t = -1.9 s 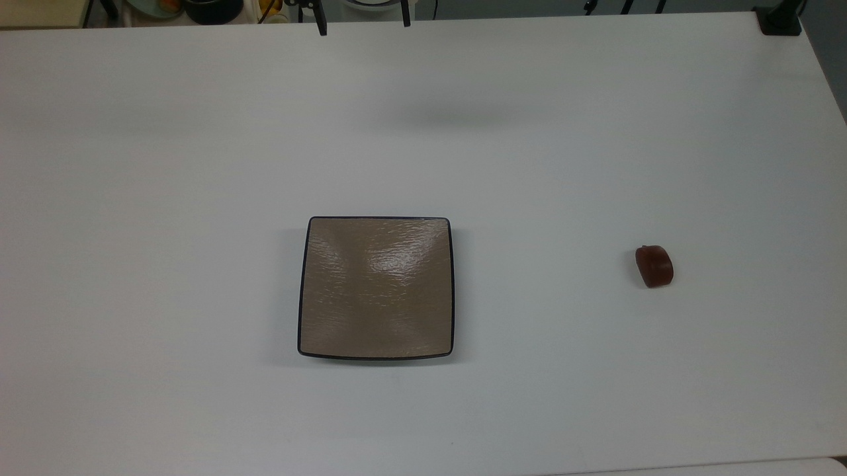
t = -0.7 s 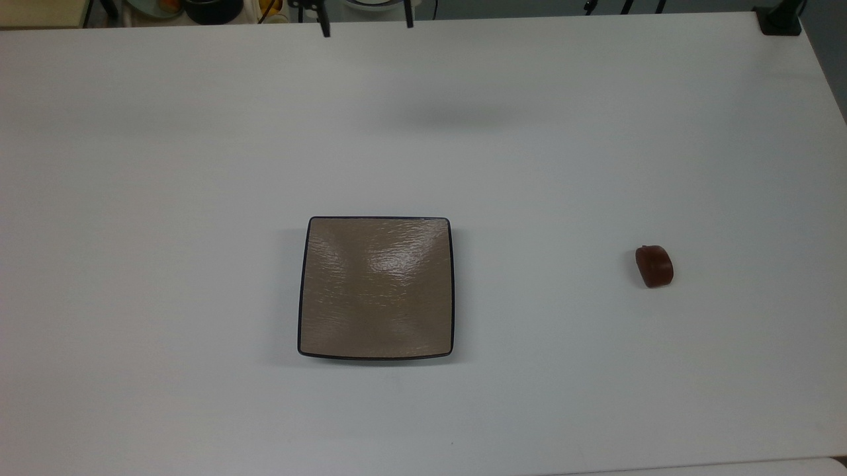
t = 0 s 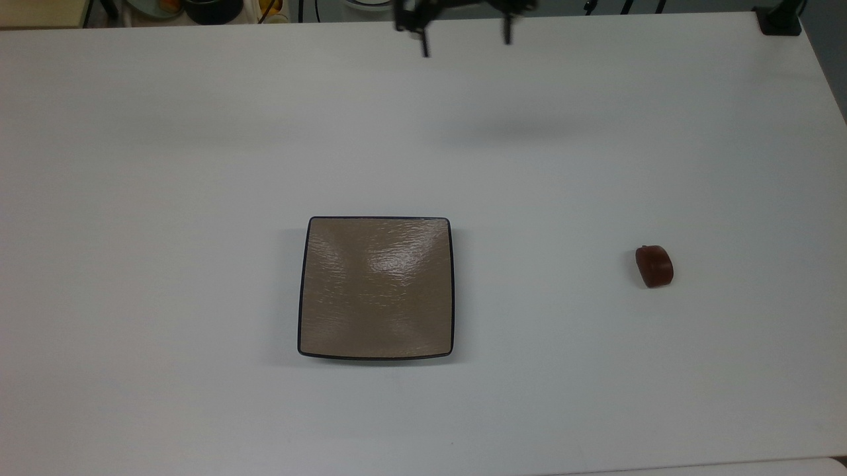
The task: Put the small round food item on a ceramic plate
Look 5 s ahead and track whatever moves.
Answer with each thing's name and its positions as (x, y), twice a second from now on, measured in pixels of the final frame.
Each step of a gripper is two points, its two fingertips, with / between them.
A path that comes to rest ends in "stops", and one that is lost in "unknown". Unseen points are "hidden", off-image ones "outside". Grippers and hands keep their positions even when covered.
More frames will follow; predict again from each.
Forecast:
small reddish-brown food piece: (654, 266) (654, 266) (654, 266) (654, 266) (654, 266) (654, 266) (654, 266) (655, 266) (653, 269) (655, 263) (643, 209)
gripper: (432, 54)/(506, 43) (527, 104)/(603, 99) (580, 162)/(655, 156) (622, 198)/(690, 193) (635, 225)/(698, 222) (634, 248)/(693, 244) (631, 262)/(687, 257) (640, 269)/(674, 266) (648, 271)/(661, 270) (657, 267)/(672, 266) (640, 226)/(658, 227)

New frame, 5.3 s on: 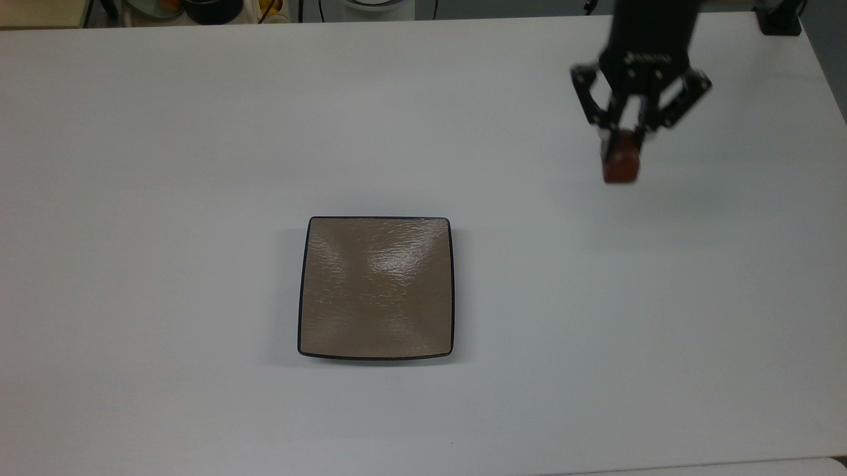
small reddish-brown food piece: (621, 156) (536, 103) (424, 116) (356, 162) (349, 240) (367, 276) (381, 287) stops
gripper: (609, 163)/(630, 164) (522, 104)/(543, 102) (406, 119)/(427, 117) (343, 168)/(362, 166) (339, 245)/(358, 244) (360, 283)/(377, 282) (374, 291)/(393, 290) (371, 293)/(398, 291) (354, 289)/(414, 284) (347, 245)/(416, 239) (330, 59)/(406, 49)

